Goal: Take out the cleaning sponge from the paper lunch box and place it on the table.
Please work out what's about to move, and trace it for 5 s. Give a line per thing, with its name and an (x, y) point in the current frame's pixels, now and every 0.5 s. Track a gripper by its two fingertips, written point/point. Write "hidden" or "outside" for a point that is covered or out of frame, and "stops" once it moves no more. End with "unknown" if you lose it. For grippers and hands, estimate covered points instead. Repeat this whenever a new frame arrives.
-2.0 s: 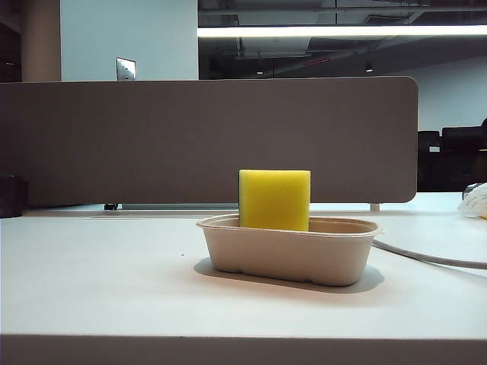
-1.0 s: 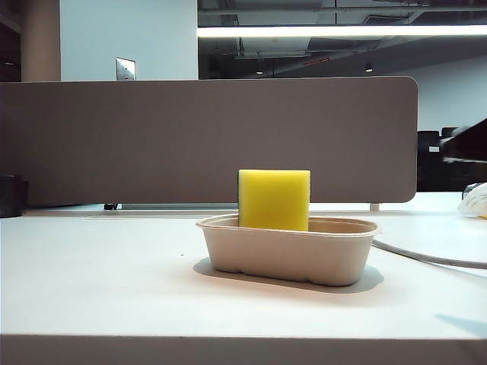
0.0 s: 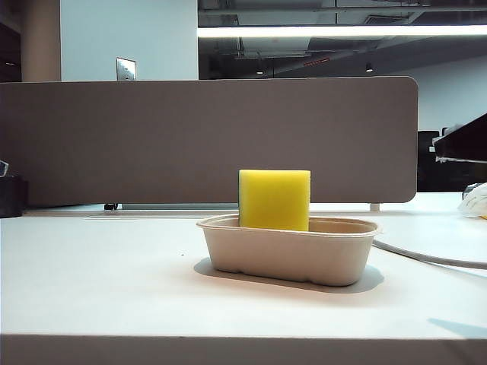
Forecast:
yellow cleaning sponge: (274, 221) (274, 221) (274, 221) (274, 221) (272, 216) (265, 199) (227, 127) (162, 202) (126, 253) (119, 262) (119, 262)
robot's left gripper: outside outside outside (163, 81)/(208, 61) (256, 176)/(302, 171) (272, 221)/(273, 221) (241, 128)/(244, 127) (124, 142)/(178, 158) (50, 106)/(94, 135) outside outside

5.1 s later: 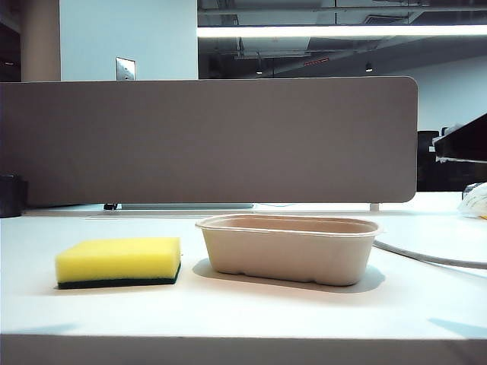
robot's right gripper: (434, 145)/(434, 145) (434, 145)/(434, 145) (434, 145)/(434, 145) (434, 145)/(434, 145) (434, 145)/(434, 145) (434, 145)/(434, 145) (434, 144)/(434, 144) (434, 143)/(434, 143) (450, 131)/(450, 131) outside outside

